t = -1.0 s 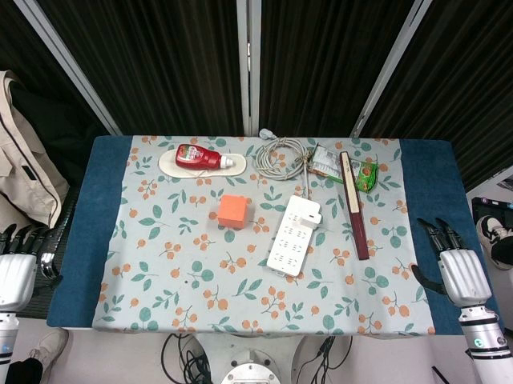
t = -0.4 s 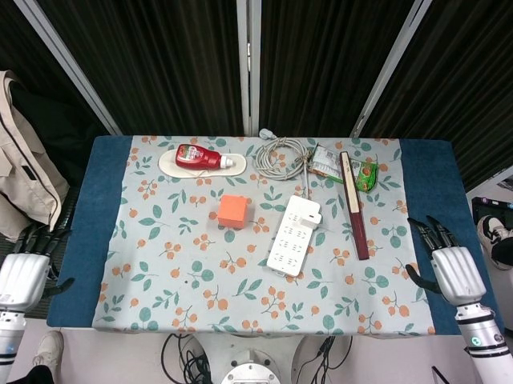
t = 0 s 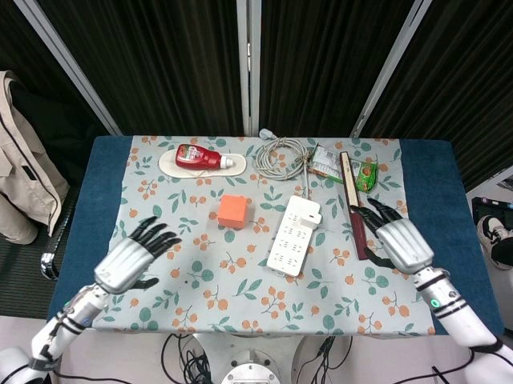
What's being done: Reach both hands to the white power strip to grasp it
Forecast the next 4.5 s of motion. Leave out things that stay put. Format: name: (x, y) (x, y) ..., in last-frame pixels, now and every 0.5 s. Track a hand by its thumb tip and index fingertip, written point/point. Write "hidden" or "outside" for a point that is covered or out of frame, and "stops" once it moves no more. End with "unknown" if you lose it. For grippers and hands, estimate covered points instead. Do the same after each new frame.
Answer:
white plug adapter: (310, 219) (310, 219) (310, 219) (310, 219) (310, 219) (311, 219) (312, 218) (313, 218) (312, 216) (325, 219)
left robot hand: (157, 280)/(180, 239) (237, 300)/(277, 272) (255, 296)/(294, 267) (259, 294)/(296, 266) (262, 291)/(297, 263) (264, 291)/(297, 262) (261, 293)/(296, 262) (261, 295)/(297, 262) (261, 296)/(295, 262) (244, 276)/(275, 235)
right robot hand: (366, 250)/(351, 207) (326, 239)/(305, 202) (317, 238)/(299, 204) (310, 236)/(290, 206) (309, 229)/(297, 213) (309, 226)/(299, 215) (309, 226)/(300, 215) (311, 226)/(301, 216) (310, 222)/(301, 211) (323, 225)/(313, 215)

